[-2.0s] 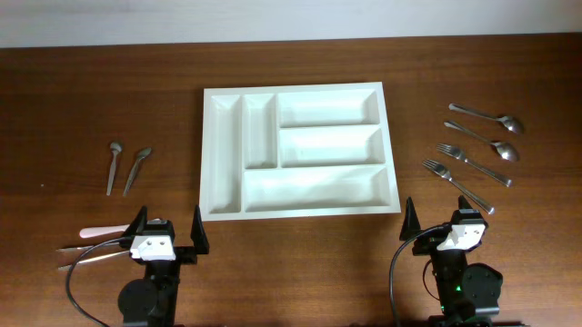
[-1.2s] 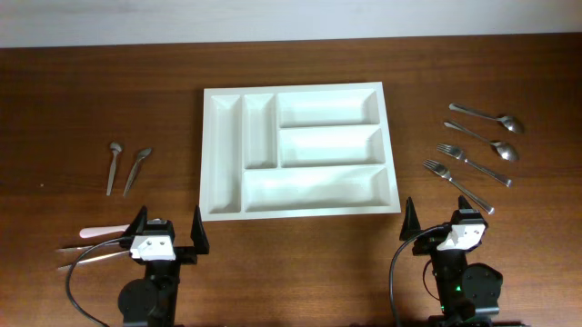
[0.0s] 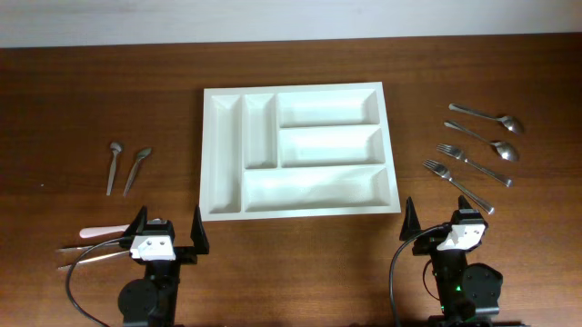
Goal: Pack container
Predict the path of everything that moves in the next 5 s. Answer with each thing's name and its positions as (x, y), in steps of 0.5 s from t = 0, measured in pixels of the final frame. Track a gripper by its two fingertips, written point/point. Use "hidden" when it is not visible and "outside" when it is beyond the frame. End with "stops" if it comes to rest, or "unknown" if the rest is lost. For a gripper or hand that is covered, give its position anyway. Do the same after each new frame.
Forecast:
robot's right gripper: (410, 199)/(458, 198) (410, 199)/(458, 198) (410, 199)/(458, 198) (410, 201)/(458, 199) (468, 176)/(525, 190) (443, 147)/(491, 160) (475, 156)/(492, 199) (467, 170)/(466, 209) (462, 172)/(457, 208) (470, 172)/(459, 206) (471, 171)/(459, 205)

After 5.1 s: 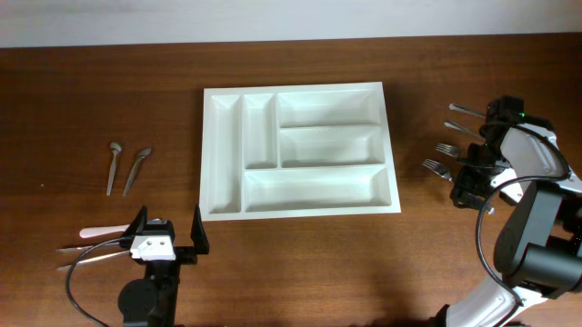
metal fork: (458, 185) (458, 185) (458, 185) (458, 185) (458, 185) (458, 185) (458, 185) (458, 186) (456, 183) (457, 161) (461, 121)
metal fork: (474, 164) (474, 164) (474, 164) (474, 164) (474, 164) (474, 164) (474, 164) (474, 164) (474, 163) (475, 156) (476, 152)
robot's right gripper: (471, 172)/(458, 205) (466, 178)/(453, 209) (466, 178)/(453, 209) (468, 177)/(458, 210) (468, 176)/(459, 209) (463, 174)/(456, 209) (459, 183)/(455, 199) (457, 186)/(455, 195) (455, 188)/(455, 189) (457, 162)/(457, 162) (458, 123)/(458, 124)

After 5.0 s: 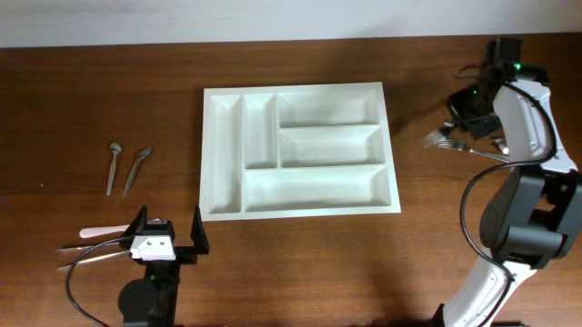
metal fork: (461, 121) (414, 112) (366, 103) (349, 102) (333, 116) (323, 122) stops
robot's right gripper: (458, 123)/(458, 124) (389, 99)/(389, 99) (352, 97)/(352, 98) (346, 98)/(346, 99) (338, 95)/(340, 109) (374, 81)/(384, 120) (477, 127)/(478, 166) (486, 131)/(483, 168) (482, 137)/(479, 173) (480, 139)/(478, 174) (477, 144)/(475, 178)

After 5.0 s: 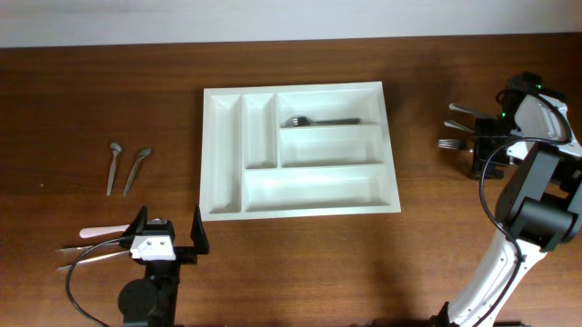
metal fork: (476, 152) (476, 152) (476, 152) (476, 154) (476, 158) (461, 151) (421, 127) (381, 103) (348, 97) (321, 107) (322, 108)
robot's right gripper: (477, 144)/(475, 178) (476, 146)/(474, 179) (476, 146)/(474, 180) (477, 153)/(475, 170) (476, 161)/(476, 163) (474, 163)/(474, 163) (471, 118)/(471, 118) (391, 91)/(391, 92) (345, 97)/(345, 100) (338, 91)/(340, 102) (421, 67)/(430, 107)

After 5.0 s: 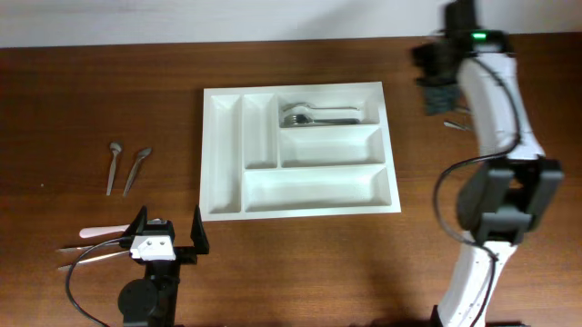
robot's right gripper: (421, 67)/(430, 107) (496, 85)/(496, 126) (493, 105)/(491, 142) (498, 117)/(494, 153) (492, 124)/(489, 158) (490, 127)/(488, 160) (487, 131)/(485, 163) (485, 134)/(483, 167) (485, 136)/(483, 161) (485, 142)/(484, 154) (483, 148)/(483, 148)

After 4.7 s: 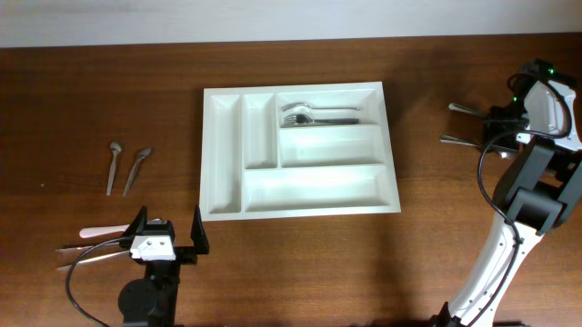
large metal spoon: (482, 146) (478, 146) (467, 130) (437, 117) (379, 118) (336, 142) (331, 157) (337, 157) stops
robot's right gripper: (484, 145)/(484, 151) (480, 147)/(480, 147) (466, 137)/(466, 138) (448, 107)/(448, 107) (367, 120)/(368, 121) (337, 126)/(338, 128) (357, 108)/(366, 133) (443, 65)/(453, 106) (473, 61)/(489, 84) (489, 61)/(489, 62) (486, 80)/(486, 80)

